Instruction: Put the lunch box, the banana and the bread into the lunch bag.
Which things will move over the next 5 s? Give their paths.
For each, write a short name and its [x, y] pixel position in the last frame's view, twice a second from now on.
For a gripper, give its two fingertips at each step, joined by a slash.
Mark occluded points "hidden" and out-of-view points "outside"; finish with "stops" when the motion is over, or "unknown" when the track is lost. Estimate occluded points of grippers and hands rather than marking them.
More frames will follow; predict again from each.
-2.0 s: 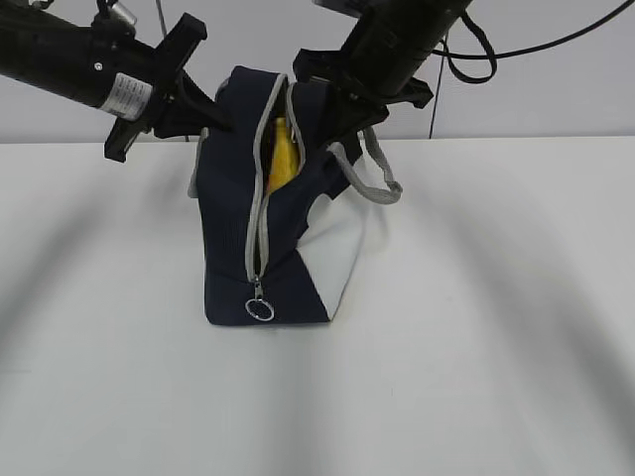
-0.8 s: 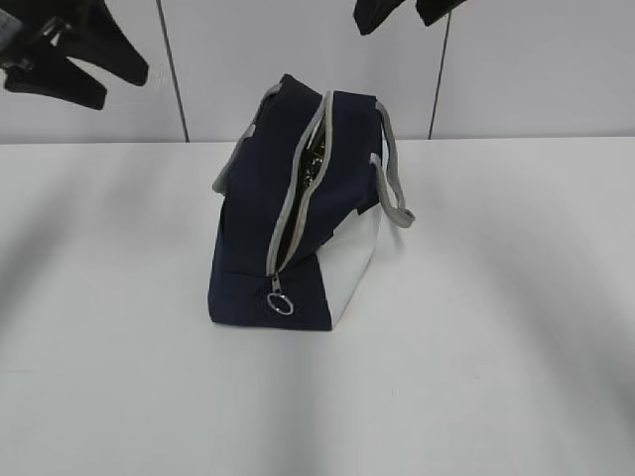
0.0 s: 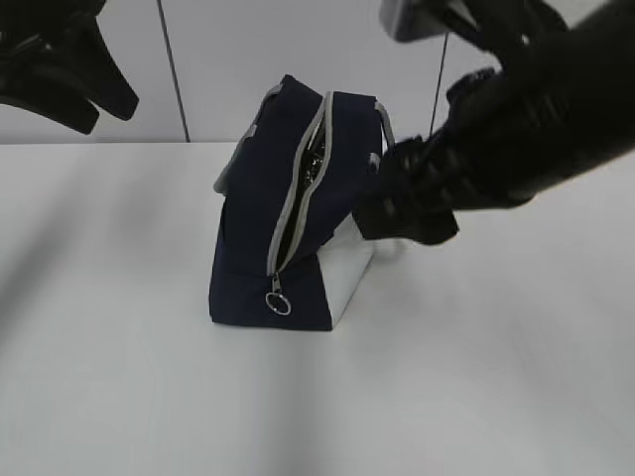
robot's right gripper: [368, 221]/[417, 189] [379, 203]/[430, 174] [350, 252]/[397, 222] [292, 329]/[331, 292] [275, 323]/[307, 291] [270, 338]/[297, 303] [269, 330]/[283, 312] [272, 319]/[274, 317] [279, 303]/[279, 303] [291, 325]/[291, 325] [280, 275]/[280, 275]

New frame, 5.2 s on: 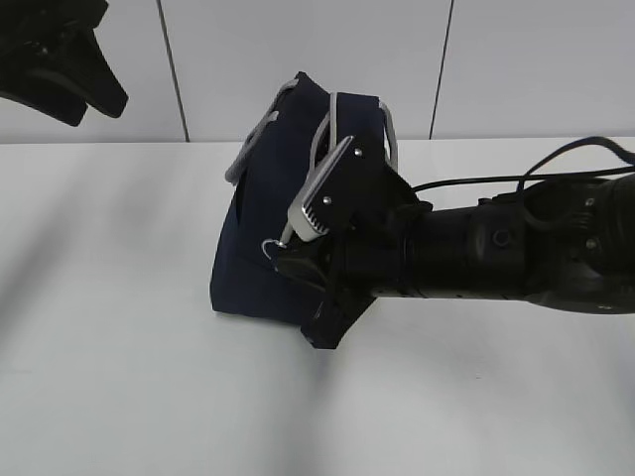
navy and white lunch bag: [297, 201] [298, 193] [297, 191] [296, 189] [296, 184] [296, 176] [296, 180] stops
robot's left gripper: [87, 114]/[121, 107] [96, 108]/[129, 99] [102, 105]/[134, 97] [139, 113]/[168, 105] [153, 102]/[179, 95] [168, 112]/[192, 105] [191, 121]/[213, 114] [197, 123]/[218, 116] [220, 144]/[239, 138] [239, 147]/[252, 142] [249, 150]/[250, 150]
robot's right gripper: [278, 262]/[278, 262] [289, 195]/[289, 195] [295, 136]/[295, 136] [299, 97]/[299, 97] [298, 74]/[298, 74] [299, 67]/[299, 67] [296, 48]/[296, 48] [294, 87]/[294, 87] [292, 69]/[292, 69] stops

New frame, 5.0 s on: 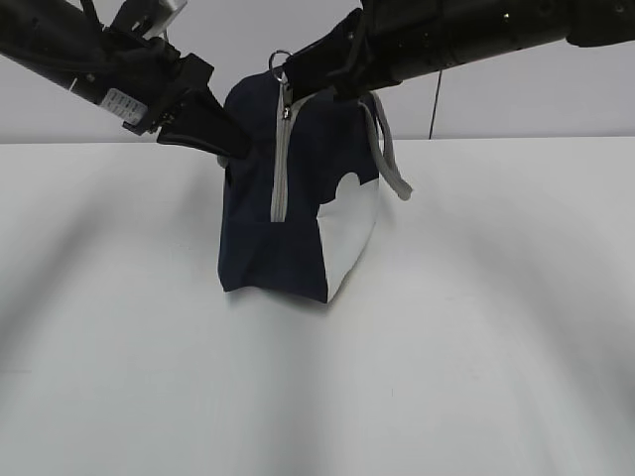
navy and white lunch bag: [295, 182] [294, 182] [293, 186] [289, 188] [283, 184] [281, 187] [278, 188] [277, 190] [275, 193] [273, 196] [270, 199]
robot's left gripper: [249, 150]/[250, 150] [250, 153]/[251, 152] [247, 161]/[248, 161] [236, 171]/[236, 171] [227, 169]/[228, 168] [223, 173]/[223, 173] [219, 176]/[219, 176] [216, 179]/[216, 179] [210, 184]/[210, 184] stops
robot's right gripper: [290, 72]/[290, 72] [287, 51]/[287, 51] [302, 25]/[302, 25] [306, 17]/[306, 17] outside [289, 14]/[289, 14] [297, 7]/[297, 7] [298, 13]/[298, 13] [300, 40]/[300, 40] [305, 56]/[305, 56] [303, 72]/[303, 72]

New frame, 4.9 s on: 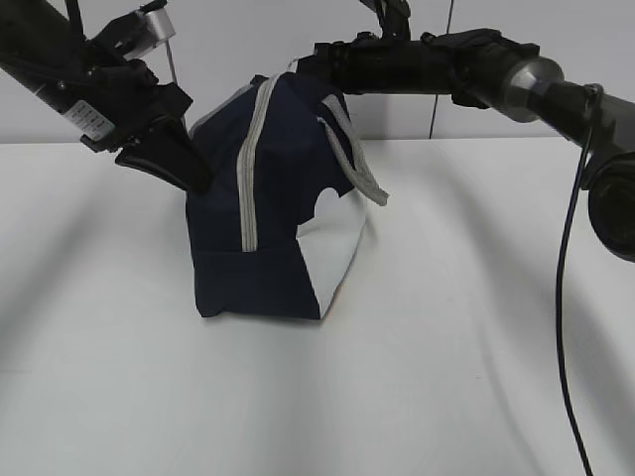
navy and white lunch bag: [272, 197] [263, 206] [261, 208] [263, 207] [263, 207] [263, 208] [263, 210] [271, 204] [278, 201] [283, 197] [288, 193]
robot's left gripper: [208, 186]/[208, 186] [201, 111]/[207, 109] [200, 26]/[218, 18] [237, 86]/[259, 72] [251, 70]/[276, 56] [261, 87]/[286, 75] [278, 101]/[287, 96] [277, 84]/[279, 83] [283, 83]/[284, 83] [294, 70]/[295, 70] [303, 67]/[304, 67]
robot's right gripper: [305, 69]/[305, 69] [295, 79]/[295, 79] [296, 76]/[296, 76] [311, 72]/[311, 72] [311, 72]/[311, 72] [312, 72]/[312, 72] [312, 72]/[312, 72] [320, 71]/[320, 71] [321, 67]/[321, 67] [316, 52]/[316, 52] [313, 66]/[313, 66]

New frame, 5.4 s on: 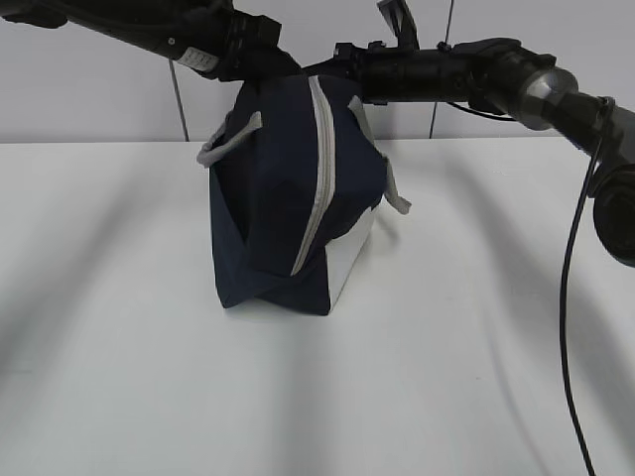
robot's left gripper: [301, 72]/[302, 72] [303, 75]/[304, 75] [311, 75]/[312, 74] [311, 73]/[312, 73] [309, 71]/[310, 71] [311, 72]/[313, 71] [274, 62]/[299, 52] [190, 69]/[223, 61] [121, 85]/[158, 78] [61, 90]/[106, 84] outside
robot's right gripper: [311, 82]/[311, 82] [309, 79]/[309, 79] [319, 71]/[319, 71] [321, 77]/[321, 77] [324, 97]/[324, 97] [326, 99]/[331, 101] [329, 52]/[349, 56] [338, 20]/[358, 22] outside [428, 106]/[475, 79] [489, 204]/[536, 177]

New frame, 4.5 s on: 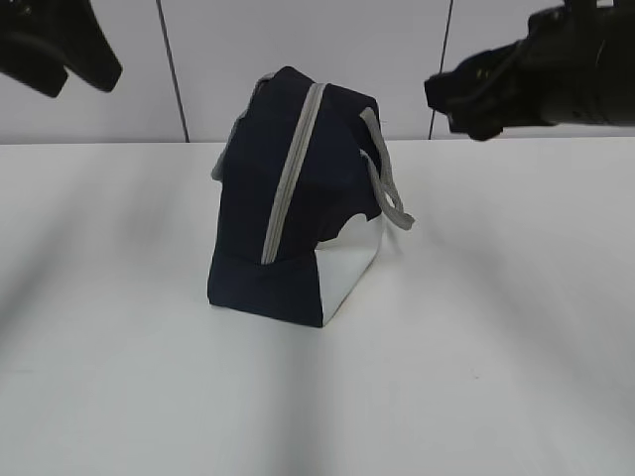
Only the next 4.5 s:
robot's left gripper: [65, 87]/[109, 82] outside outside stops
robot's right gripper: [427, 100]/[474, 74] [485, 198]/[532, 171] [478, 283]/[523, 248] outside outside stops

